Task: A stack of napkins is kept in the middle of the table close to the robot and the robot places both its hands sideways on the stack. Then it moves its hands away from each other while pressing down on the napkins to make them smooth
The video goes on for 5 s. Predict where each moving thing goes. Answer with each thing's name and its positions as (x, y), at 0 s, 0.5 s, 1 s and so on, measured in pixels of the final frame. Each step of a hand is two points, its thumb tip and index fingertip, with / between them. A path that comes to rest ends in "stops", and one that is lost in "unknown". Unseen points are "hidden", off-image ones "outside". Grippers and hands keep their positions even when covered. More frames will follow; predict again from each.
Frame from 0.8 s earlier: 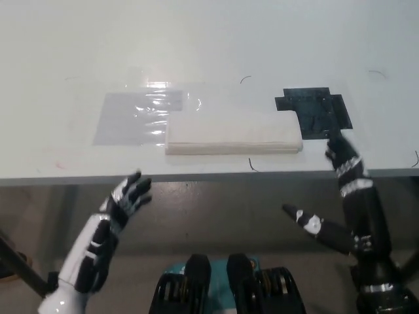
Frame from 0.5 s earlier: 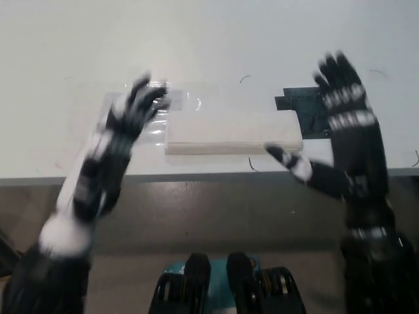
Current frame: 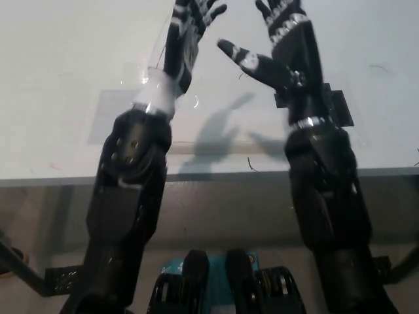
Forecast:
left robot hand: (183, 0)/(200, 0) (185, 0)/(206, 1) (194, 33)/(208, 43) (222, 43)/(227, 55) (227, 54)/(230, 66) (222, 65)/(227, 75) (192, 69)/(202, 76) (153, 75)/(169, 80) (113, 81)/(133, 85) (109, 96)/(131, 96) (109, 140)/(132, 126)
right robot hand: (219, 43)/(278, 0) (208, 50)/(248, 0) (204, 77)/(231, 23) (221, 87)/(248, 43) (224, 101)/(249, 65) (221, 111)/(245, 72) (236, 102)/(268, 73) (249, 96)/(286, 75) (275, 99)/(313, 78) (300, 117)/(347, 88) (318, 154)/(375, 103)

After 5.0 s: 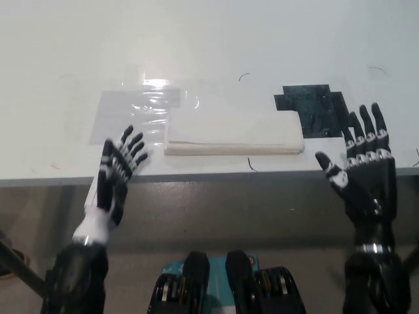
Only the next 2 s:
left robot hand: (109, 140)/(132, 126) (90, 237)/(120, 186) (110, 237)/(126, 194) (111, 239)/(125, 204) (113, 241)/(124, 211)
right robot hand: (318, 154)/(375, 103) (290, 217)/(349, 135) (274, 239)/(315, 164) (279, 249)/(318, 177) (282, 257)/(321, 188)

